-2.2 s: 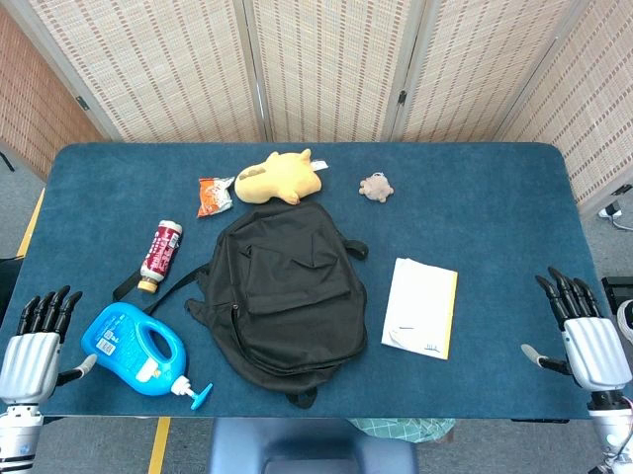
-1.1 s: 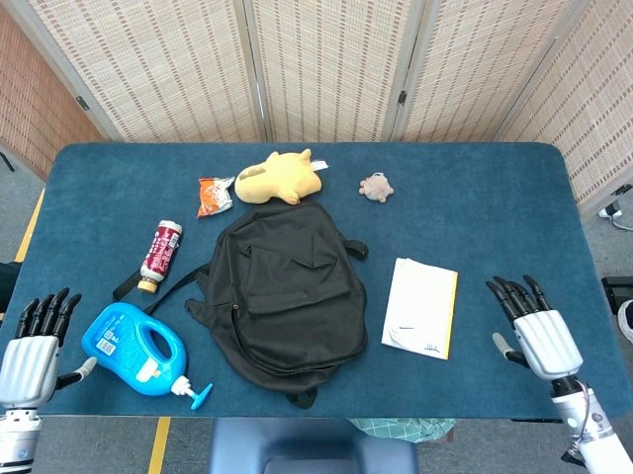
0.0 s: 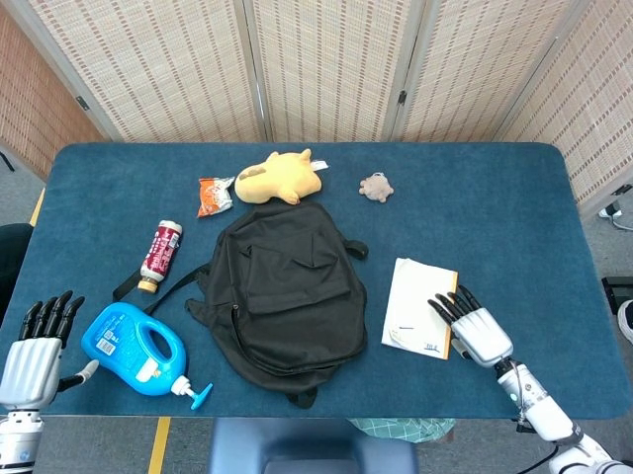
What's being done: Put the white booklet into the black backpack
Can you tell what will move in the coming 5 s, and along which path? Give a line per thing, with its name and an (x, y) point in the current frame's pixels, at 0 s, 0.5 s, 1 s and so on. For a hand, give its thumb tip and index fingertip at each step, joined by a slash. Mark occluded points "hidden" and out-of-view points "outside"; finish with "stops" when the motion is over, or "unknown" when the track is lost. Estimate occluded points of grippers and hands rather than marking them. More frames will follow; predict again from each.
white booklet: (420, 308) (411, 307) (408, 307) (408, 307) (408, 307) (403, 301) (398, 293) (396, 289) (397, 289) (401, 290) (421, 284)
left robot hand: (97, 361)/(83, 298) (95, 362)/(81, 298) (96, 362)/(82, 299) (96, 363)/(82, 299) (97, 363)/(83, 300) (96, 363)/(81, 300) (97, 363)/(82, 300) (98, 362)/(83, 299) (99, 362)/(85, 298) (100, 360)/(88, 296) (116, 352)/(110, 282)
right robot hand: (452, 341)/(428, 301) (435, 342)/(408, 305) (436, 341)/(409, 304) (430, 334)/(405, 297) (426, 332)/(400, 297) (420, 327)/(395, 291) (410, 318)/(383, 283) (404, 316)/(380, 285) (405, 316)/(389, 294) (409, 315)/(400, 304) (437, 303)/(427, 287)

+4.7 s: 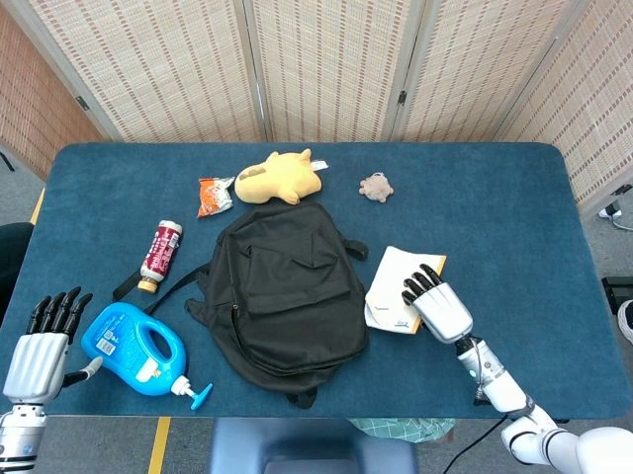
white booklet: (404, 289) (433, 280) (448, 250) (450, 252) (451, 257) (452, 260) (441, 277) (400, 320) (332, 343) (296, 337) (281, 333)
left robot hand: (101, 358)/(92, 294) (127, 348)/(122, 275) (187, 351)/(213, 295) (242, 358)/(274, 309) (269, 362)/(300, 318) (286, 343)/(301, 312) (283, 307)/(289, 283) (271, 256)/(272, 235) (269, 239)/(267, 218) (267, 237)/(265, 217) (265, 238)/(262, 218)
right robot hand: (415, 312)/(405, 302) (451, 297)/(441, 276) (475, 279)/(463, 253) (476, 281)/(464, 254) (476, 283)/(463, 258) (478, 285)/(466, 261) (473, 306)/(459, 280) (438, 345)/(419, 320) (360, 352)/(347, 332) (320, 341)/(307, 325) (302, 335)/(290, 322)

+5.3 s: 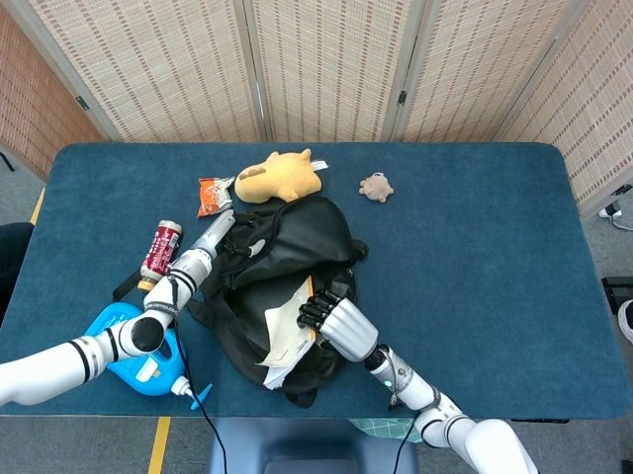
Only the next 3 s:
white booklet: (290, 333) (302, 324) (290, 306) (283, 298) (286, 300) (290, 302) hidden
left robot hand: (264, 241)/(260, 220) (259, 244)/(255, 223) (260, 245)/(256, 225) (262, 246)/(258, 226) (259, 247)/(257, 227) (258, 253)/(259, 233) (246, 264)/(249, 234)
right robot hand: (311, 336)/(300, 324) (326, 333)/(316, 320) (312, 322)/(299, 303) (299, 318)/(286, 296) (307, 314)/(286, 283) (351, 322)/(322, 284) (412, 338)/(384, 291)

